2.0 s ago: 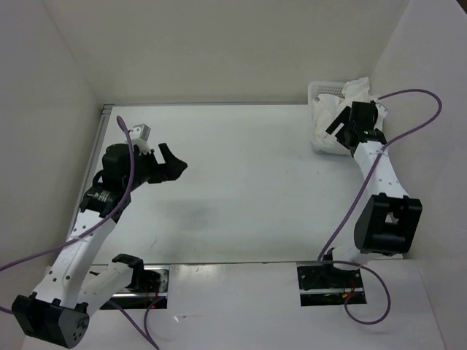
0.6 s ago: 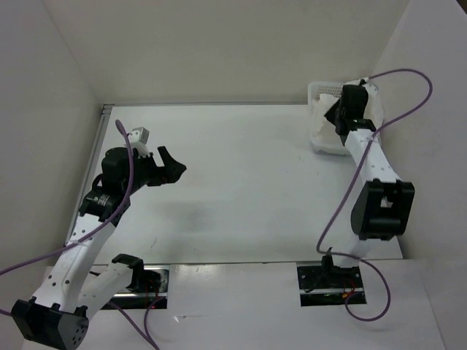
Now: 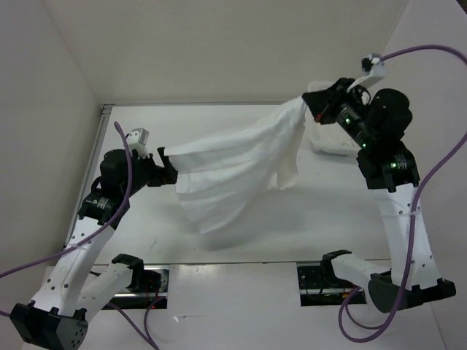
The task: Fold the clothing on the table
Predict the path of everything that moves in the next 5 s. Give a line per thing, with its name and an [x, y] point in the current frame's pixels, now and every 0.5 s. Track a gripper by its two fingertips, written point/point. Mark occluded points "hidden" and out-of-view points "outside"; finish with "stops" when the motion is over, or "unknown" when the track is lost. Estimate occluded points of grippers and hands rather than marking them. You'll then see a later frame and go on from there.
white pleated skirt: [237, 166] [243, 218] [243, 219] [243, 219] [243, 219] [243, 219] [242, 212] [235, 202] [224, 203] [221, 202] [224, 204]
robot's left gripper: [164, 168]/[185, 166] [177, 173]/[197, 173] [240, 215]/[258, 226] [259, 188]/[278, 201] [282, 191]/[298, 208] [286, 202]/[286, 202] [267, 150]/[267, 150] [234, 160]/[234, 160] [228, 159]/[228, 159] [227, 158]/[227, 158] [220, 163]/[220, 163]
robot's right gripper: [303, 93]/[303, 93] [280, 155]/[300, 158] [302, 159]/[318, 165] [314, 159]/[331, 166] [322, 161]/[338, 169] [325, 161]/[342, 169] [312, 161]/[329, 168] [294, 161]/[310, 168] [283, 171]/[295, 177] [264, 181]/[275, 186] [276, 161]/[276, 161]

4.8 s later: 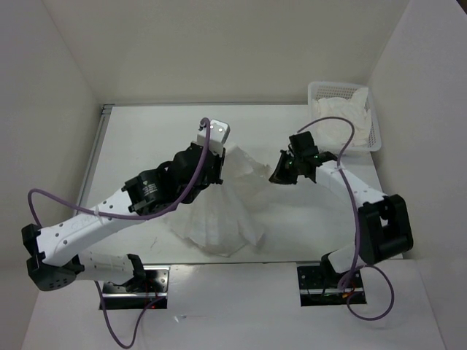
white pleated skirt: [219, 201] [232, 206] [231, 180] [228, 91] [229, 127] [230, 152] stops
robot's left gripper: [222, 157]/[222, 157] [213, 192]/[213, 192] [217, 134]/[217, 134] [204, 96]/[204, 96] [193, 193]/[216, 196] [214, 193]/[236, 200] [211, 179]/[231, 189] [205, 175]/[219, 186] [207, 189]/[215, 198] [211, 183]/[216, 188] [214, 176]/[214, 176]
robot's right gripper: [270, 180]/[270, 180] [285, 179]/[285, 179] [273, 136]/[273, 136] [290, 79]/[290, 79] [276, 196]/[290, 198] [274, 170]/[288, 173] [285, 164]/[300, 167] [292, 166]/[306, 170] [290, 168]/[305, 172] [290, 171]/[304, 175] [288, 172]/[303, 175]

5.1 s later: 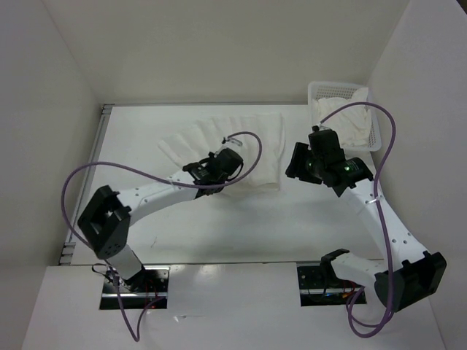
white pleated skirt: [230, 152] [223, 163] [216, 173] [214, 176] [212, 179] [223, 181] [227, 183] [225, 185] stops
robot's left gripper: [212, 172]/[212, 172] [196, 196]/[196, 196] [186, 203]/[186, 203] [177, 202]/[177, 202] [175, 202]/[175, 202] [193, 201]/[193, 201] [188, 207]/[188, 207] [187, 211]/[187, 211] [187, 210]/[187, 210] [184, 211]/[184, 211] [183, 211]/[183, 211]
robot's right gripper: [287, 172]/[302, 175] [280, 180]/[294, 183] [267, 191]/[279, 194] [253, 194]/[262, 198] [250, 201]/[250, 201] [283, 183]/[287, 185] [258, 197]/[262, 197] [255, 219]/[269, 222] [261, 229]/[271, 233] [263, 216]/[272, 221] [260, 225]/[267, 230]

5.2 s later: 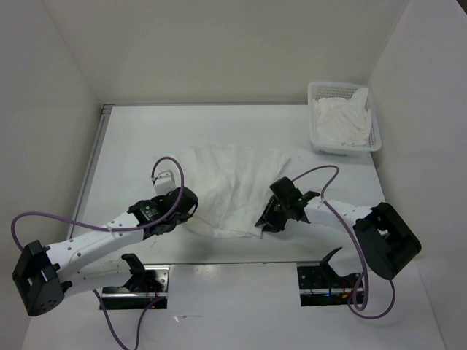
white pleated skirt: [223, 187] [228, 186] [237, 183] [241, 182] [244, 181] [244, 182] [244, 184] [246, 181] [253, 167] [260, 153] [249, 135]
robot's left gripper: [183, 211]/[183, 211] [185, 212]/[185, 212] [196, 221]/[207, 222] [203, 231]/[219, 230] [224, 216]/[243, 212] [251, 198]/[251, 198] [245, 230]/[245, 230] [239, 233]/[239, 233] [240, 205]/[241, 205] [242, 223]/[253, 224] [244, 221]/[254, 223]
robot's right gripper: [256, 225]/[262, 229] [262, 205]/[262, 205] [285, 184]/[285, 184] [286, 184]/[286, 184] [293, 181]/[293, 181] [292, 185]/[292, 185] [292, 185]/[292, 185] [290, 180]/[290, 180] [284, 147]/[284, 147] [273, 113]/[273, 113] [262, 95]/[262, 95]

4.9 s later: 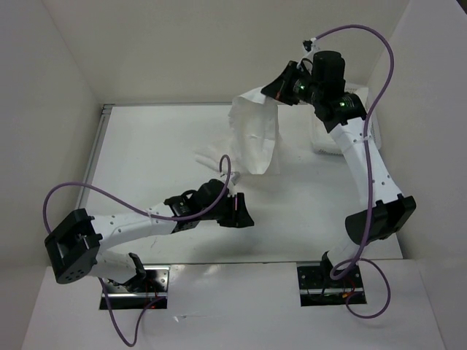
white pleated skirt: [250, 137] [247, 128] [235, 107] [249, 153] [257, 164] [257, 167] [257, 170] [260, 174] stops
robot's left gripper: [243, 221]/[254, 223] [245, 219]/[255, 221] [242, 217]/[253, 219] [243, 218]/[253, 219] [230, 216]/[249, 217] [203, 186]/[222, 182] [206, 190]/[224, 186] [205, 191]/[224, 188] [213, 197]/[225, 195] [226, 199]/[226, 199] [225, 200]/[225, 200]
robot's right gripper: [262, 90]/[262, 90] [244, 81]/[244, 81] [242, 65]/[242, 65] [269, 195]/[269, 195] [271, 205]/[278, 209] [272, 202]/[276, 204] [269, 208]/[270, 209] [277, 212]/[277, 213] [283, 205]/[285, 207] [284, 206]/[291, 215] [283, 215]/[290, 222]

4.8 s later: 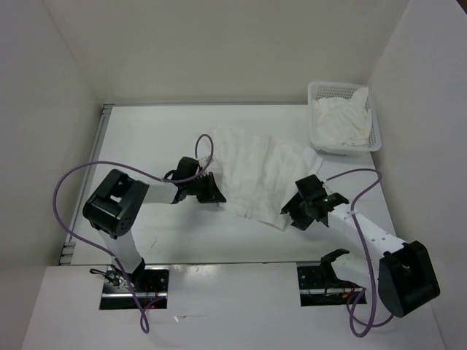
white pleated skirt: [261, 174] [259, 171] [241, 165] [225, 165] [235, 181] [239, 187] [238, 185] [237, 183] [236, 178] stops
robot's left gripper: [225, 200]/[225, 200] [224, 198]/[224, 198] [203, 140]/[203, 140] [190, 142]/[190, 142] [192, 173]/[205, 171] [210, 198]/[220, 206] [221, 209]/[240, 211] [230, 219]/[250, 217] [222, 217]/[240, 211] [226, 214]/[232, 212] [228, 211]/[235, 209]
robot's right gripper: [282, 213]/[292, 223] [279, 217]/[280, 217] [283, 138]/[283, 138] [276, 139]/[276, 139] [284, 168]/[284, 168] [273, 163]/[273, 163] [266, 148]/[266, 148] [263, 147]/[263, 147] [266, 144]/[266, 144] [269, 154]/[269, 154] [269, 156]/[269, 156]

